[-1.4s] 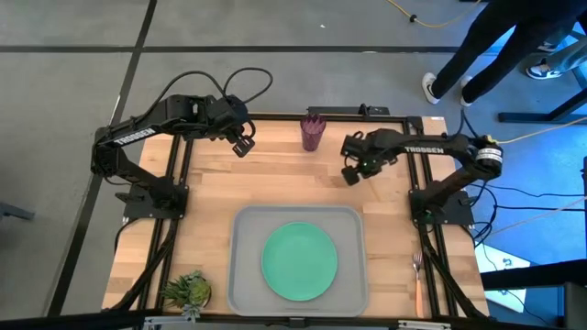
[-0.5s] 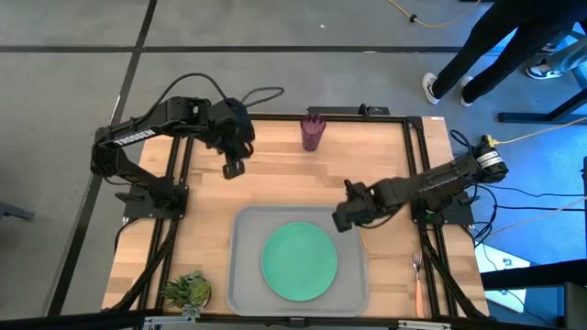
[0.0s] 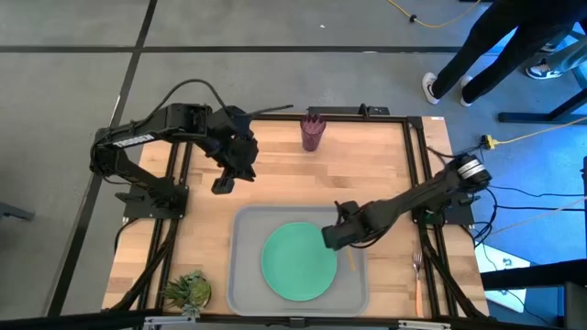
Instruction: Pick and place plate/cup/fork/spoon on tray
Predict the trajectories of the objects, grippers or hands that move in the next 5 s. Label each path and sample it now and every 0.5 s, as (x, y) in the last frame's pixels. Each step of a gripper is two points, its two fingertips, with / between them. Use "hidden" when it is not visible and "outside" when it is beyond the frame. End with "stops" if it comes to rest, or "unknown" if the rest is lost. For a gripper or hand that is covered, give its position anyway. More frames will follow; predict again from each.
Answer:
spoon with orange handle: (348, 243) (347, 248) (345, 253) (344, 256) stops
robot's left gripper: (255, 177)/(254, 180) (255, 177)/(254, 180) (254, 177)/(253, 181) (254, 177)/(253, 181) (254, 177)/(253, 181) (254, 177)/(253, 181) (252, 178)/(251, 181) (255, 176)/(254, 180) (263, 169)/(262, 172) (269, 164)/(269, 168) (270, 163)/(270, 166)
robot's right gripper: (345, 236)/(345, 236) (342, 245)/(342, 245) (346, 249)/(346, 249) (341, 252)/(343, 251) (340, 252)/(344, 251) (348, 246)/(352, 246) (372, 259)/(372, 259) (407, 265)/(407, 265) (406, 276)/(407, 276) (418, 275)/(418, 275) (424, 264)/(424, 264)

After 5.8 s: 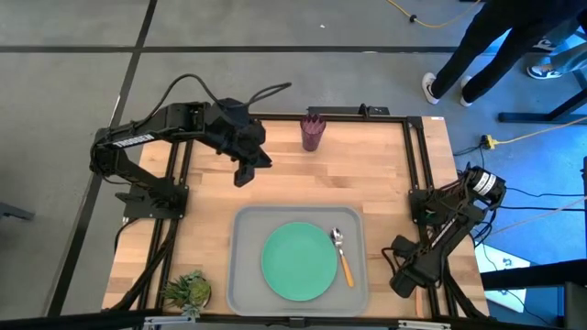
fork with peach handle: (418, 284) (418, 284) (418, 284) (418, 284) (418, 284) (418, 284) (419, 285) (420, 285) (418, 283) (410, 277) (398, 259)
robot's right gripper: (421, 255)/(422, 254) (416, 256)/(417, 254) (418, 253)/(418, 252) (411, 257)/(411, 256) (410, 256)/(410, 255) (415, 276)/(415, 276) (420, 272)/(420, 272) (422, 270)/(422, 270) (414, 266)/(414, 266) (401, 257)/(401, 257) (390, 240)/(390, 240)

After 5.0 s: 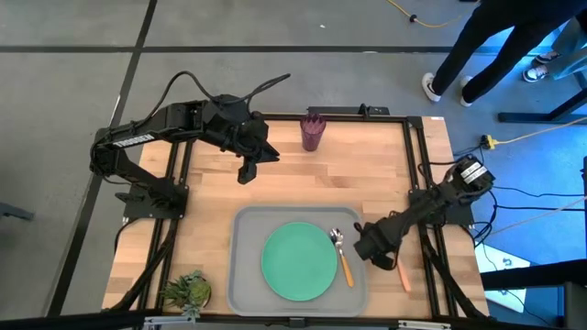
fork with peach handle: (398, 259) (385, 235) (378, 220) (378, 218) (378, 218) (378, 218) (378, 217) (379, 217) (378, 218) (375, 216) (369, 215)
robot's left gripper: (279, 155)/(279, 159) (279, 156)/(279, 159) (279, 156)/(278, 159) (277, 157)/(277, 161) (271, 160)/(271, 164) stops
robot's right gripper: (390, 240)/(390, 240) (379, 217)/(379, 217) (376, 203)/(376, 203) (372, 203)/(372, 202) (371, 224)/(374, 220) (373, 222)/(378, 219) (372, 219)/(377, 216) (374, 213)/(379, 210) (375, 219)/(380, 217) (376, 216)/(378, 216) (367, 214)/(369, 213)

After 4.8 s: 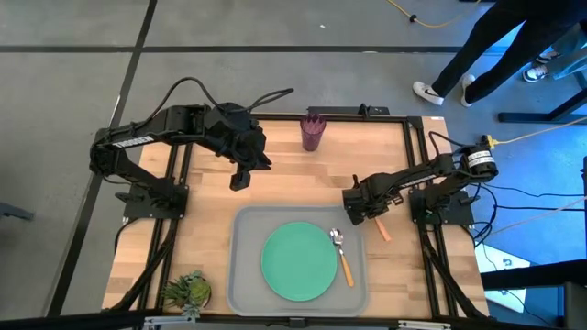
fork with peach handle: (373, 215) (364, 219) (358, 228) (353, 238) (352, 242) stops
robot's left gripper: (271, 165)/(271, 168) (271, 165)/(270, 168) (271, 165)/(270, 169) (271, 165)/(270, 169) (271, 165)/(270, 169) (271, 165)/(270, 169) (271, 165)/(270, 169) (271, 165)/(270, 169) (275, 155)/(275, 160) (297, 133)/(296, 140) (311, 131)/(310, 137)
robot's right gripper: (372, 213)/(374, 212) (364, 215)/(366, 214) (356, 224)/(358, 223) (351, 235)/(353, 235) (349, 240)/(351, 240) (347, 244)/(350, 243) (347, 244)/(353, 243) (354, 235)/(359, 232) (339, 200)/(345, 197) (349, 173)/(355, 170) (380, 140)/(385, 138)

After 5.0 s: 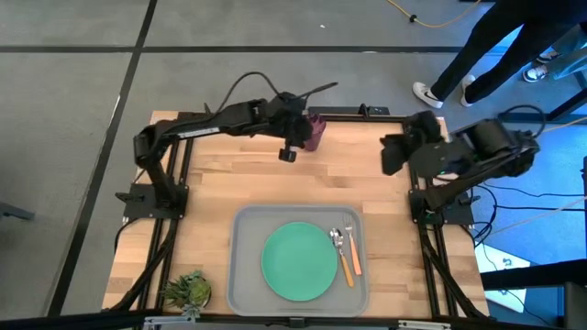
purple cup: (313, 133) (313, 133) (311, 132) (310, 131) (308, 130) (302, 138) (293, 149) (274, 173) (255, 195) (251, 207) (250, 214)
robot's left gripper: (311, 131)/(310, 137) (313, 133)/(311, 139) (311, 130)/(310, 135) (310, 131)/(308, 136) (310, 135)/(309, 139) (311, 141)/(311, 141) (294, 156)/(294, 156) (273, 178)/(273, 179) (257, 216)/(257, 216) (257, 233)/(257, 233) (259, 236)/(259, 236)
robot's right gripper: (380, 140)/(385, 138) (390, 133)/(395, 130) (390, 133)/(395, 130) (390, 133)/(395, 130) (390, 133)/(395, 130) (390, 133)/(395, 130) (390, 133)/(395, 130) (387, 141)/(391, 136) (375, 168)/(377, 162) (364, 201)/(363, 194) (359, 204)/(358, 197)

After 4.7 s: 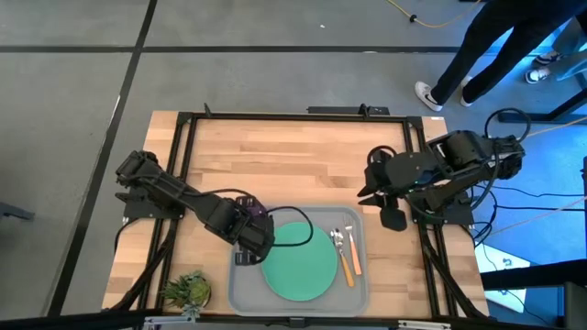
robot's left gripper: (256, 233)/(256, 233) (258, 237)/(258, 237) (255, 238)/(255, 241) (256, 237)/(257, 239) (255, 235)/(255, 237) (254, 235)/(254, 238) (254, 228)/(254, 231) (243, 237)/(243, 240) (242, 250)/(242, 251) (242, 268)/(242, 268) (241, 273)/(241, 273)
robot's right gripper: (360, 204)/(359, 196) (359, 204)/(358, 197) (359, 204)/(358, 197) (358, 204)/(357, 197) (358, 204)/(357, 197) (358, 204)/(357, 197) (358, 204)/(357, 197) (359, 205)/(359, 198) (352, 207)/(352, 206) (357, 227)/(357, 227) (350, 261)/(350, 261)

